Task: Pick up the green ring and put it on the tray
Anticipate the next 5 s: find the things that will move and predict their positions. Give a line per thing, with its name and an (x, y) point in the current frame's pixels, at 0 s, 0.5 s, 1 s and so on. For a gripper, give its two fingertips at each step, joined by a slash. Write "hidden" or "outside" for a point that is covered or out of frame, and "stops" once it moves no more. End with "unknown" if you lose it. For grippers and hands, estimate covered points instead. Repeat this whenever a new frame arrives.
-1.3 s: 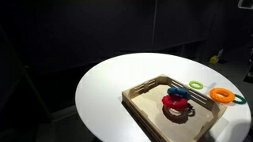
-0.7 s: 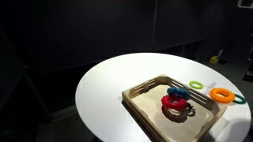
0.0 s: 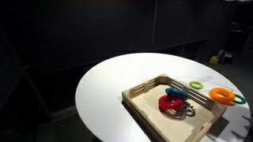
gripper: (237, 55)/(228, 63) (228, 60)/(214, 65) (217, 65)/(202, 68) (217, 66)/(202, 70) (211, 72)/(196, 75) (206, 77)/(191, 79) (204, 79)/(189, 81) (201, 82)/(187, 84) (202, 83)/(187, 85) (199, 84)/(188, 85) (197, 83)/(185, 84)

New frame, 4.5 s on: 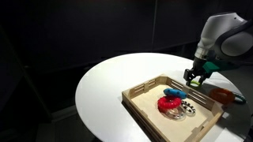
light green ring: (195, 84) (192, 83) (189, 84) (186, 86) (183, 88) (183, 93) (183, 99) stops
red ring: (169, 103) (169, 103) (169, 103) (168, 103) (168, 103) (164, 104) stops
blue ring: (175, 93) (175, 93) (175, 94) (175, 94) (175, 95) (175, 98) (174, 102) stops
clear plastic ring: (175, 112) (175, 112) (174, 112) (174, 112) (174, 112) (169, 114) (164, 116) stops
black and white striped ring: (187, 108) (187, 108) (187, 108) (187, 108) (187, 108) (189, 110) (191, 113) (193, 111) stops
gripper: (199, 84)/(188, 85) (197, 83)/(185, 84) (196, 78)/(184, 79) (191, 81)/(179, 81) (188, 88)/(176, 89) (187, 97)/(175, 100) (191, 96)/(175, 99) (197, 91)/(181, 92) (202, 78)/(187, 80) (216, 66)/(199, 70) (241, 57)/(223, 62)

